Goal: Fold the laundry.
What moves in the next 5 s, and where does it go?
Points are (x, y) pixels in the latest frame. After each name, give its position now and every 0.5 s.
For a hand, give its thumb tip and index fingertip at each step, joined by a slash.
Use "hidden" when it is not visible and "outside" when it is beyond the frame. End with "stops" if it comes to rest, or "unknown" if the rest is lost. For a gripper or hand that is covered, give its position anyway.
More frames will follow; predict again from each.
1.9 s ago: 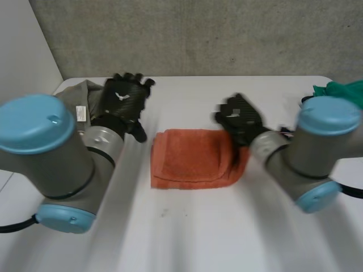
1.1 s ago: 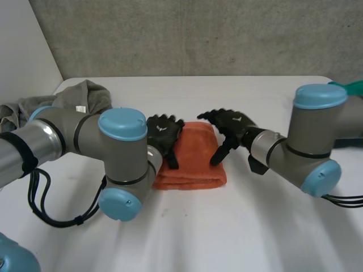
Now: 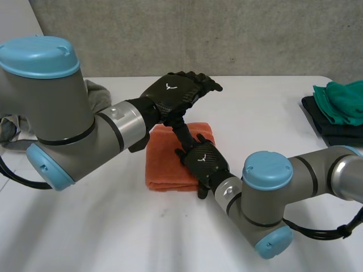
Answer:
orange towel: (183, 158) (236, 138) (289, 117) (342, 97) stops
grey towel: (68, 110) (68, 110) (68, 110) (68, 110) (68, 110) (68, 110) (68, 110) (106, 121) (193, 150) (208, 157) (209, 157)
left robot hand: (191, 148)/(221, 89) (188, 142)/(218, 82) (185, 135)/(215, 76) (181, 128)/(212, 69) (192, 136)/(225, 77) (175, 82)/(197, 16) (83, 123)/(94, 80) (104, 135)/(115, 99) (199, 154)/(224, 105) (156, 159)/(178, 105) (136, 175)/(152, 122)
right robot hand: (202, 197)/(177, 151) outside outside outside outside outside (273, 171)/(240, 125) (279, 169)/(251, 123) (294, 158)/(274, 107) (283, 183)/(259, 129) (242, 195)/(220, 154)

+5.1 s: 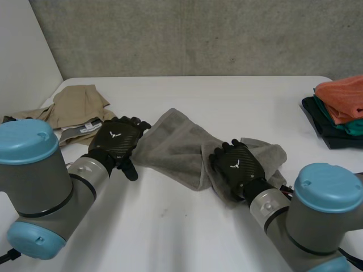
grey towel: (209, 157) (222, 141) (243, 106) (240, 117) (210, 83) (199, 85) (202, 152) (208, 175) (209, 165) (207, 146) (205, 73)
left robot hand: (134, 178)/(149, 126) (142, 180)/(155, 129) (149, 168)/(154, 127) (102, 110)/(102, 98) (81, 44)/(84, 37) (95, 72)/(99, 63) (103, 187)/(115, 167) (98, 225)/(110, 197) (93, 213)/(98, 184) (77, 152)/(87, 125) (67, 46)/(76, 35)
right robot hand: (233, 196)/(212, 159) (240, 90)/(226, 68) (275, 12)/(264, 1) (339, 27)/(334, 19) (341, 29)/(336, 22) (318, 62)/(312, 53) (323, 161)/(306, 146) (335, 182)/(314, 164) (336, 159)/(317, 141) (353, 113)/(341, 95) (349, 34)/(343, 27)

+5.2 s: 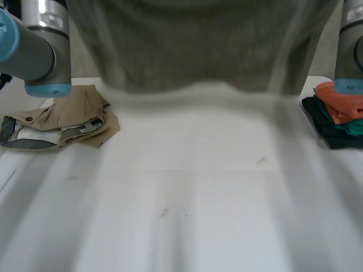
grey towel: (204, 31) (196, 101) (207, 148) (209, 154) (206, 156) (204, 157) (204, 157) (241, 159) (219, 161) (206, 164) (192, 161)
left robot hand: (67, 0)/(71, 0) (111, 120)/(116, 103) (109, 151)/(116, 134) (120, 134)/(125, 118) (113, 139)/(122, 110) (106, 145)/(118, 103) (99, 138)/(107, 90) (107, 128)/(114, 73) (109, 131)/(117, 73) (134, 138)/(146, 81) (137, 138)/(150, 79)
right robot hand: (340, 0)/(336, 0) (293, 105)/(285, 88) (317, 139)/(304, 122) (303, 128)/(295, 114) (310, 152)/(295, 125) (318, 176)/(294, 135) (316, 171)/(298, 139) (362, 148)/(356, 134) (221, 166)/(209, 150) (221, 182)/(202, 155) (207, 172)/(189, 147)

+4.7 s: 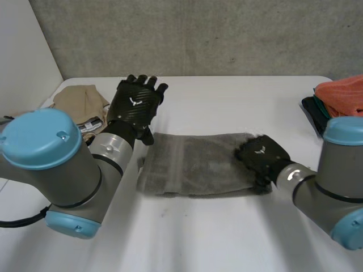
orange towel: (344, 99) (344, 99) (344, 99) (344, 99) (344, 99) (344, 99) (344, 99) (344, 99) (344, 101) (344, 106) (344, 106)
grey towel: (203, 165) (185, 159) (184, 164) (183, 170) (183, 172) (181, 170) (179, 162) (230, 98) (319, 36) (350, 92) (347, 94)
left robot hand: (150, 143)/(165, 86) (128, 134)/(140, 75) (137, 155)/(151, 101) (147, 176)/(162, 127) (171, 172)/(197, 118) (191, 157)/(226, 99) (188, 154)/(223, 98) (182, 136)/(214, 76) (177, 120)/(207, 54) (184, 136)/(215, 73) (156, 129)/(186, 67)
right robot hand: (258, 189)/(237, 154) (173, 162)/(158, 143) (195, 170)/(176, 140) (216, 178)/(195, 137) (211, 196)/(185, 152) (195, 205)/(168, 165) (192, 186)/(171, 155) (242, 115)/(223, 88) (315, 26)/(298, 0) outside outside

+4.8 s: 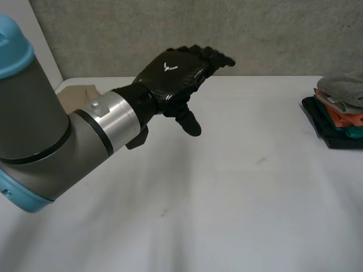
khaki shorts: (65, 120) (65, 120) (74, 118) (105, 117) (120, 132) (132, 145) (132, 145) (133, 144) (199, 145) (232, 146) (233, 144)
left robot hand: (197, 133)/(233, 63) (95, 123)/(115, 72) (72, 122)/(78, 102) (119, 72)/(124, 52) (128, 95)/(138, 54) (124, 121)/(138, 61) (113, 135)/(123, 73) (114, 141)/(123, 79) (113, 143)/(123, 84) (128, 152)/(140, 105) (149, 159)/(158, 139)
right robot hand: outside (278, 138)/(252, 87) (282, 153)/(257, 102) (290, 144)/(268, 92) (264, 158)/(240, 107) (226, 165)/(205, 124) (196, 152)/(190, 124) (196, 142)/(192, 124) (275, 115)/(266, 85) (300, 130)/(290, 89) (283, 180)/(276, 160)

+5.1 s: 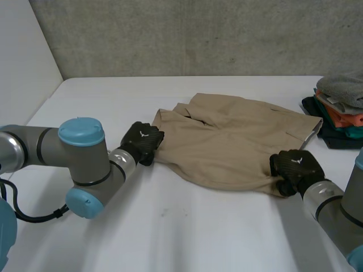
khaki shorts: (234, 143) (212, 135) (216, 144) (205, 46) (201, 116) (205, 198) (196, 155) (196, 155) (196, 158) (201, 159) (226, 167)
left robot hand: (152, 160)/(161, 144) (120, 118)/(128, 100) (141, 109)/(149, 92) (112, 26)/(117, 22) (133, 150)/(140, 132) (142, 267)/(152, 260) (147, 116)/(155, 95) (146, 124)/(156, 85) (146, 138)/(157, 82) (148, 138)/(156, 77) (151, 136)/(159, 74)
right robot hand: (281, 188)/(273, 172) (319, 115)/(306, 99) (313, 114)/(301, 97) (309, 29)/(302, 24) (269, 128)/(259, 109) (309, 218)/(287, 199) (281, 129)/(269, 104) (305, 141)/(292, 114) (319, 159)/(304, 130) (277, 173)/(262, 144) (305, 143)/(291, 118)

